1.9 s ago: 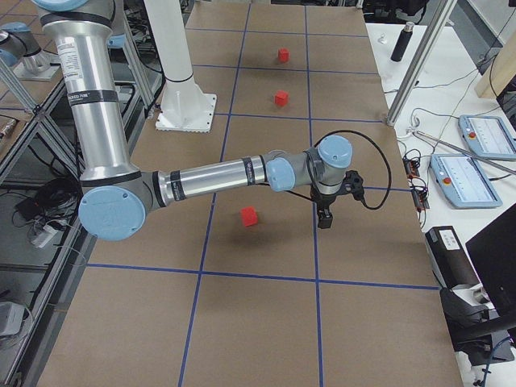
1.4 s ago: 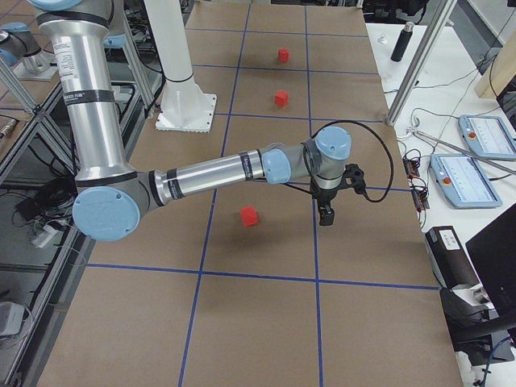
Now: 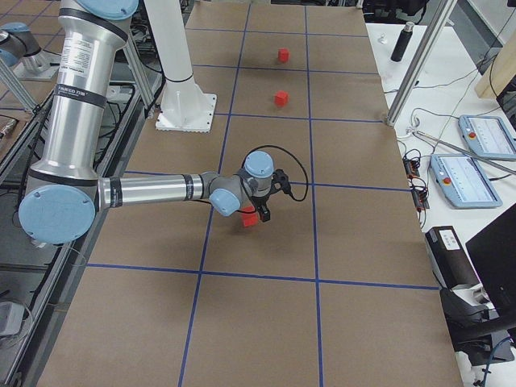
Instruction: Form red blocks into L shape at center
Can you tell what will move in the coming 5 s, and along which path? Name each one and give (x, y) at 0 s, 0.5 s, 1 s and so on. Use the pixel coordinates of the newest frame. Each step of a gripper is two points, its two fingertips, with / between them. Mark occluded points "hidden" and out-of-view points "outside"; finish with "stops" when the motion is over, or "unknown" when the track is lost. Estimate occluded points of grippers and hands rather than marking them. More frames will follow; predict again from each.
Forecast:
red block: (249, 216) (250, 213) (251, 209) (264, 179) (281, 135) (281, 113) (279, 108) (278, 110) (277, 112) (277, 112) hidden
robot's left gripper: outside outside outside outside outside outside (294, 9)/(297, 13) (293, 36)/(302, 41) (288, 56)/(301, 59) (278, 71)/(291, 76) (269, 84)/(282, 90)
robot's right gripper: (254, 197)/(263, 217) (249, 200)/(257, 219) (249, 207)/(254, 220) (267, 174)/(271, 185) (285, 119)/(286, 129) (285, 103)/(285, 111) (281, 103)/(280, 110) (279, 104)/(278, 111) (278, 100)/(276, 113) (293, 117)/(292, 133) (300, 136)/(301, 153)

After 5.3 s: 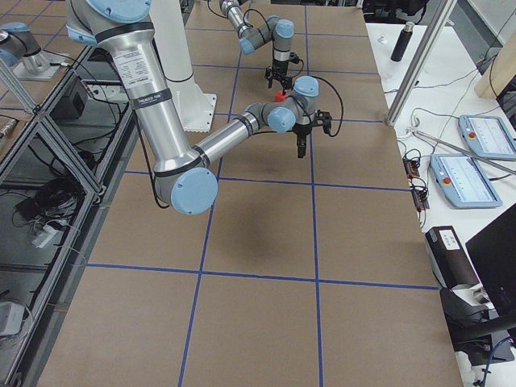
robot's left gripper: (270, 88)/(282, 95) (273, 87)/(286, 94) (275, 88)/(288, 95) (275, 91)/(287, 97) (279, 92)/(286, 96) (289, 87)/(292, 92) (292, 98)/(294, 104) (288, 103)/(290, 109) (285, 104)/(287, 110) stops

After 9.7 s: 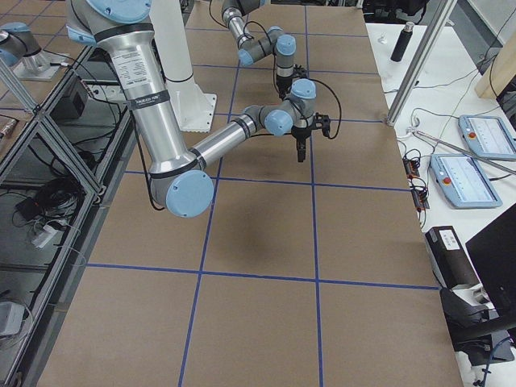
robot's left gripper: (280, 97)/(283, 108) (280, 97)/(284, 108) (284, 99)/(287, 108) (294, 93)/(296, 99) (294, 64)/(296, 70) (291, 37)/(291, 44) (289, 33)/(291, 41) (290, 44)/(294, 51) (288, 46)/(292, 53) (284, 50)/(288, 57) (282, 52)/(286, 58)

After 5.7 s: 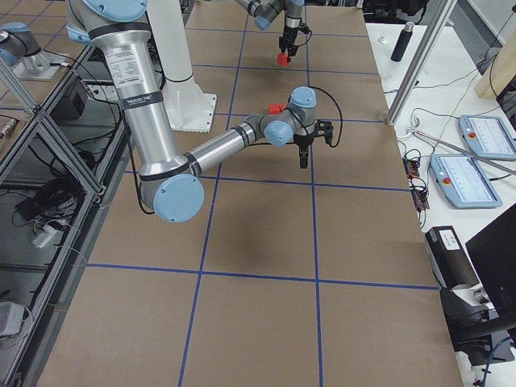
robot's left gripper: (282, 58)/(288, 62) (279, 75)/(288, 78) (279, 83)/(288, 85) (280, 92)/(290, 92) (277, 97)/(287, 96) (276, 99)/(285, 98) (276, 100)/(285, 99) (276, 101)/(285, 100) (276, 101)/(285, 100) (275, 101)/(287, 99) (274, 98)/(290, 96)
robot's right gripper: (303, 149)/(304, 166) (303, 144)/(303, 161) (301, 137)/(300, 154) (296, 127)/(295, 144) (293, 122)/(292, 138) stops

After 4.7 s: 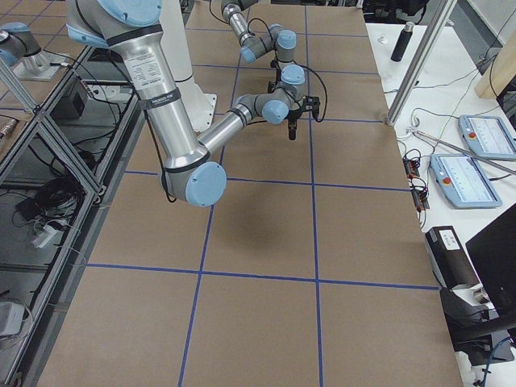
robot's left gripper: (273, 100)/(289, 98) (274, 95)/(291, 93) (269, 87)/(286, 88) (258, 83)/(273, 87) (256, 83)/(267, 90) (259, 82)/(268, 91) (271, 83)/(280, 92) (272, 85)/(282, 94) stops

